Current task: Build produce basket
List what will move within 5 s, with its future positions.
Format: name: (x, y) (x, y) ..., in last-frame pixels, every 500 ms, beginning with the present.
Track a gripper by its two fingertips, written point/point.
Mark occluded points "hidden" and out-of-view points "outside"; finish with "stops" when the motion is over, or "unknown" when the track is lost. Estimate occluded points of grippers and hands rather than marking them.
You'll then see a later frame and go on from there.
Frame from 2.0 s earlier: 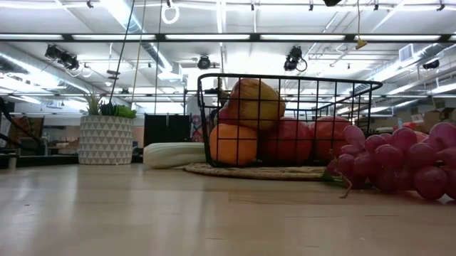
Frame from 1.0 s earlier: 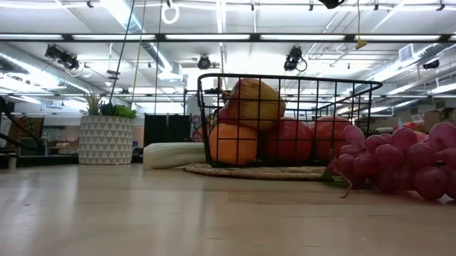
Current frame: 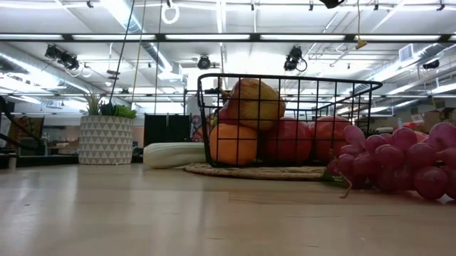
red-yellow apple: hidden hidden hidden hidden hidden hidden (100, 57) (212, 1) hidden hidden hidden
robot's left gripper: outside outside outside outside outside outside (114, 89)/(73, 91) outside outside outside outside
robot's right gripper: outside outside outside outside outside outside outside/(316, 4) outside/(338, 20) outside/(350, 27) stops

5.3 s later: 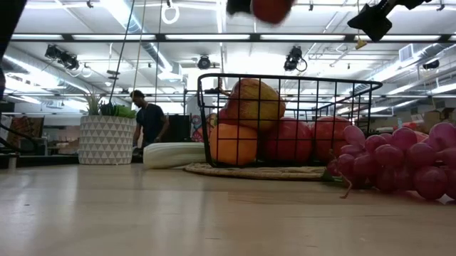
red-yellow apple: (271, 5) (231, 69) (223, 84) (218, 94) (218, 93) (225, 92) (228, 96) (219, 105) stops
robot's left gripper: (277, 20)/outside (224, 92)/(232, 88) (223, 107)/(230, 106) (222, 109)/(230, 105) (222, 107)/(229, 106) (231, 105)/(236, 103) (244, 98)/(250, 98) (263, 71)/(267, 72) (286, 20)/(291, 13) (253, 12)/outside (206, 10)/outside
robot's right gripper: outside/(348, 24) outside/(349, 24) outside/(349, 25) outside/(350, 22) outside/(350, 18) outside outside outside outside outside (353, 48)/(353, 62)

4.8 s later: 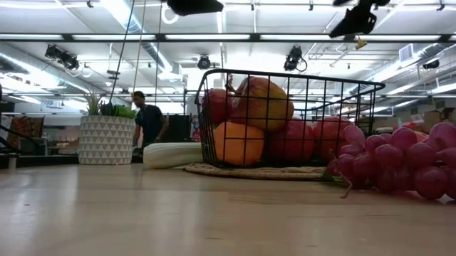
bright red pomegranate: (413, 149) (413, 149) (413, 149) (413, 149) (420, 148) (440, 145) (436, 146) (443, 145) hidden hidden hidden
robot's left gripper: (223, 8)/outside (183, 2)/outside outside outside outside outside outside outside (121, 17)/outside (111, 46)/(91, 28) (111, 56)/(90, 39)
robot's right gripper: (332, 3)/(328, 36) (387, 76)/(383, 82) (411, 121)/(407, 117) (405, 121)/(404, 119) (410, 137)/(409, 137) outside outside/(451, 95) (444, 107)/(430, 108) (437, 116)/(424, 118) outside outside

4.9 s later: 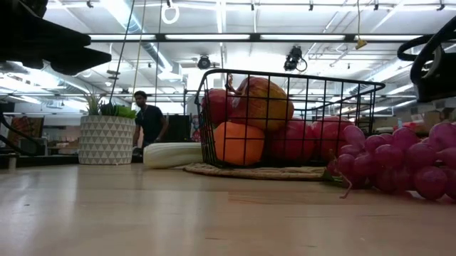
bright red pomegranate: hidden (455, 143) (437, 23) hidden hidden hidden hidden (308, 9) (302, 37) (303, 52) (297, 90)
robot's right gripper: outside outside outside/(421, 63) outside outside outside outside (298, 31)/(279, 24) (288, 67)/(284, 67) (299, 59)/(288, 69) (291, 74)/(298, 85)

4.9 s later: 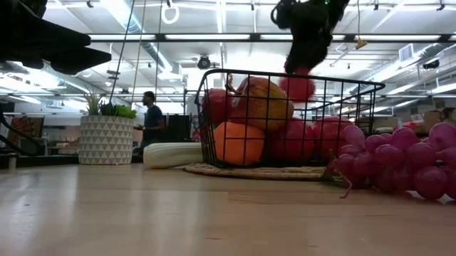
bright red pomegranate: (297, 85) (298, 111) stops
robot's right gripper: (287, 71)/(292, 80) (305, 89)/(312, 99) (330, 88)/(332, 86) (351, 109)/(369, 107) (364, 134)/(386, 133) (367, 149)/(394, 146) (350, 158)/(378, 158) (363, 165)/(389, 164) (346, 139)/(369, 137) (333, 141)/(354, 140) (340, 157)/(362, 156)

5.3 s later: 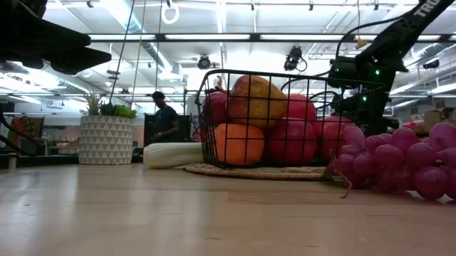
dark red apple: hidden (323, 73) (277, 23) (251, 21) (254, 22) (256, 13) (263, 12) (264, 0) hidden hidden (259, 0)
robot's right gripper: (343, 155)/(363, 155) (309, 77)/(325, 90) (266, 9)/(272, 42) (245, 3)/(238, 31) (247, 36)/(237, 16) (253, 33)/outside (252, 10)/(263, 16) outside outside outside (268, 2)/(275, 39)

